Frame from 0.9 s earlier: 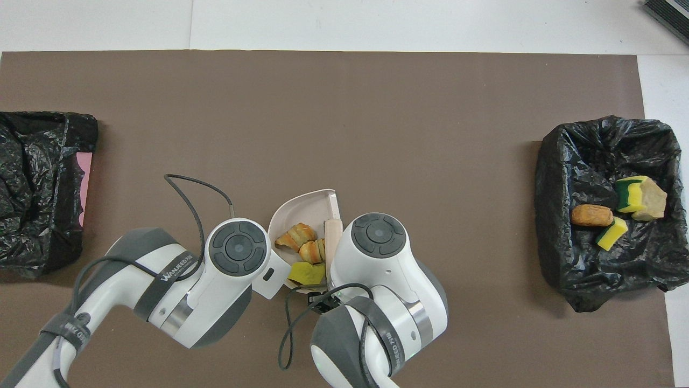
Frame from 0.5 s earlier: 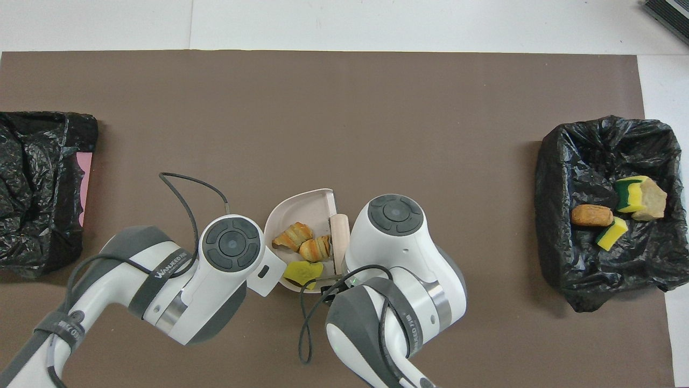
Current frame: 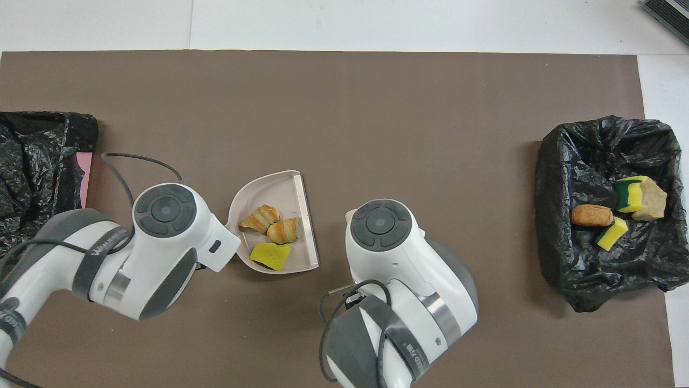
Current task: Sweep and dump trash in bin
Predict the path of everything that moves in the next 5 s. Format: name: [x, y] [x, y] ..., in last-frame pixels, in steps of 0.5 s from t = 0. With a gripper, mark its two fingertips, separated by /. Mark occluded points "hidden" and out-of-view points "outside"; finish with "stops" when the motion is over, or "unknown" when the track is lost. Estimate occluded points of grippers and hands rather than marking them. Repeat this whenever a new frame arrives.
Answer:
beige dustpan: [269, 224] [195, 203] [77, 184] [11, 201] hidden hidden hidden hidden [13, 168] [76, 132] [166, 127]
beige hand brush: [367, 274] [322, 309] [295, 321] [295, 321] hidden [295, 321] stops
pointed croissant piece: [259, 219] [190, 198] [83, 178] hidden hidden hidden [15, 170] [20, 172] hidden hidden hidden
rounded croissant piece: [283, 231] [215, 212] [114, 190] hidden hidden [10, 210] [10, 209] [10, 209] [10, 209] [10, 209] hidden
yellow sponge piece: [270, 255] [198, 238] [98, 220] hidden hidden hidden hidden hidden hidden hidden hidden
robot's left gripper: [199, 245]/[197, 231] [118, 224]/[116, 209] outside outside outside outside outside outside outside [15, 190]/[0, 178] [133, 194]/[118, 188]
robot's right gripper: [389, 301]/[377, 305] [336, 341]/[324, 343] [301, 351]/[290, 352] [305, 340]/[276, 341] [329, 304]/[284, 309] [385, 254]/[336, 265] [465, 198]/[416, 209] [554, 159]/[504, 164] [604, 150]/[552, 151] [629, 164]/[574, 159] [629, 180]/[573, 174]

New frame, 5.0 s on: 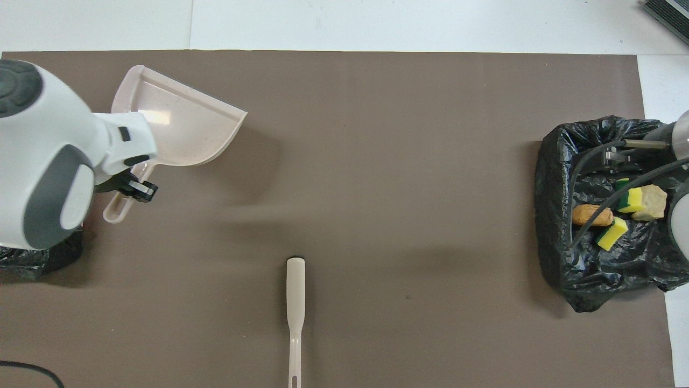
beige dustpan: [171, 127] [250, 136] [287, 149] [300, 158] stops
robot's left gripper: [140, 195]/[125, 188] [251, 197]/[237, 196] [293, 205]/[279, 204] [307, 214]/[291, 214] [309, 206]/[267, 206] [190, 184]/[141, 185] [75, 173]/[23, 171] [39, 178]/outside [44, 194]/outside [44, 197]/outside [49, 199]/outside

